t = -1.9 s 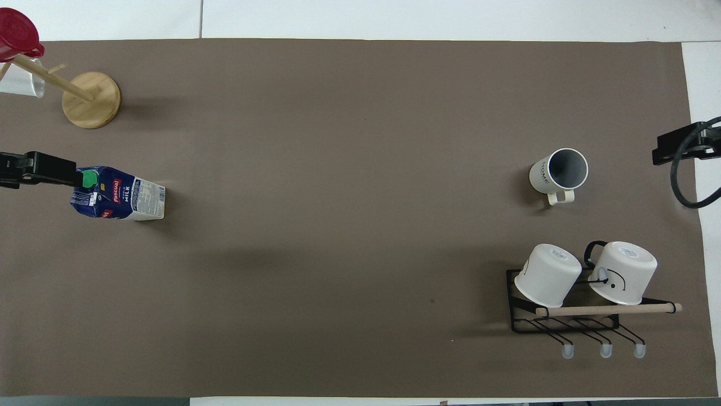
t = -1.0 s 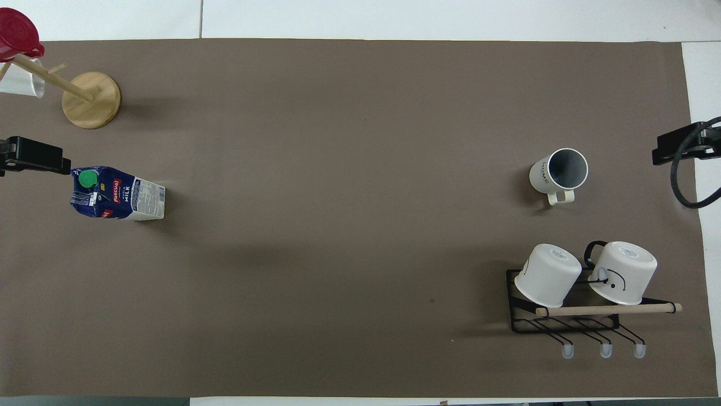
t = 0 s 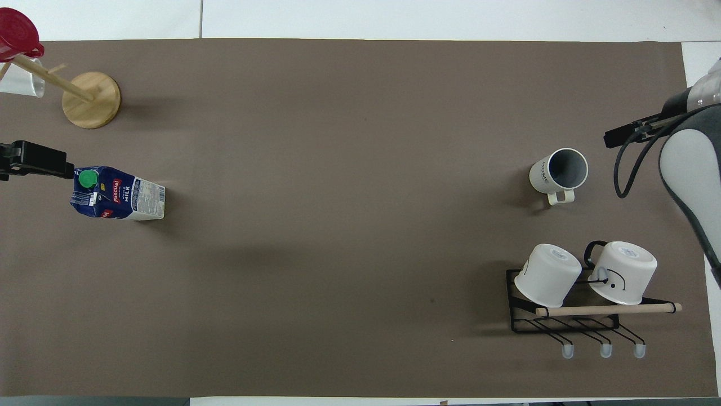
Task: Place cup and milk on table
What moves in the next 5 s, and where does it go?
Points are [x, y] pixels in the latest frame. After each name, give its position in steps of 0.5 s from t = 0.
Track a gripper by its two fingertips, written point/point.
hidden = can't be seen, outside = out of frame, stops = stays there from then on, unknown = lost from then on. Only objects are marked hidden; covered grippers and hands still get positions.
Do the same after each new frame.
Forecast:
white mug with dark interior: [559, 174] [559, 174] [559, 174] [551, 167] [507, 150] [445, 155] [405, 172] [400, 191] [397, 198] stops
blue milk carton: [118, 194] [118, 194] [118, 194] [118, 194] [118, 194] [118, 194] [119, 194] [104, 185] [94, 180] [98, 177] [138, 177]
robot's left gripper: [66, 170]/[5, 173] [66, 170]/[5, 172] [77, 168]/[18, 170] [85, 169]/[31, 173] [101, 175]/[51, 179] [114, 183]/[66, 186] [107, 187]/[86, 188] [92, 177]/[71, 179] [70, 169]/[46, 170] [75, 170]/[52, 170] [127, 167]/[104, 167]
robot's right gripper: [659, 127]/[609, 141] [626, 146]/[584, 162] [602, 151]/[566, 164] [572, 156]/[566, 159] [549, 141]/[547, 141] [461, 151]/[459, 151] [421, 168]/[419, 169] [420, 183]/[418, 184] [416, 189]/[414, 190] [420, 186]/[399, 194] [474, 149]/[426, 159]

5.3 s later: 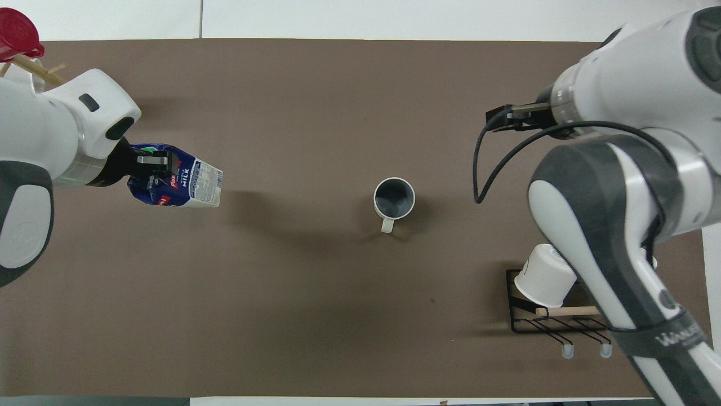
blue milk carton: [175, 176] [224, 180] [282, 189] [325, 196] hidden hidden hidden [335, 201] stops
robot's left gripper: [168, 169]/[144, 169] [221, 174]/[198, 174] [286, 181]/[264, 183] [332, 186]/[311, 188] [349, 190]/[329, 192] [349, 192]/[329, 194] [347, 194]/[327, 197] [357, 184]/[308, 191] [240, 163]/[181, 171] [131, 156]/[69, 162] [59, 164]/outside
robot's right gripper: [554, 122]/[499, 125] [673, 127]/[609, 122] [711, 161]/[645, 152] [700, 167]/[635, 158] [699, 167]/[634, 159] [706, 168]/[640, 159] [704, 169]/[639, 158] [703, 170]/[638, 159] [707, 170]/[641, 159] [713, 172]/[645, 162] [716, 173]/[647, 164]

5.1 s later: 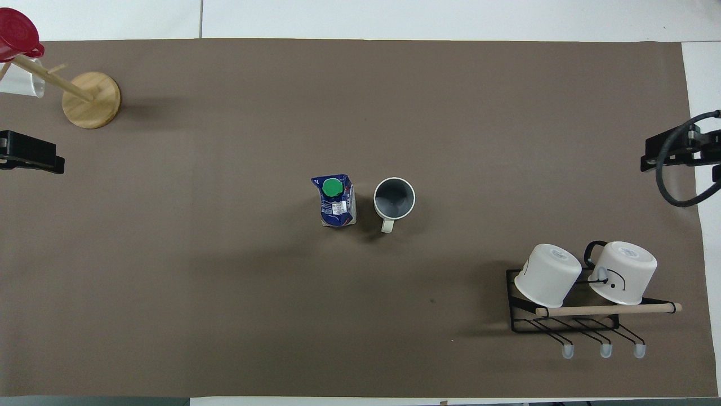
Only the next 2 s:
robot's left gripper: [56, 165]/outside [26, 169]/outside [34, 167]/outside [37, 174]/outside [37, 174]/outside

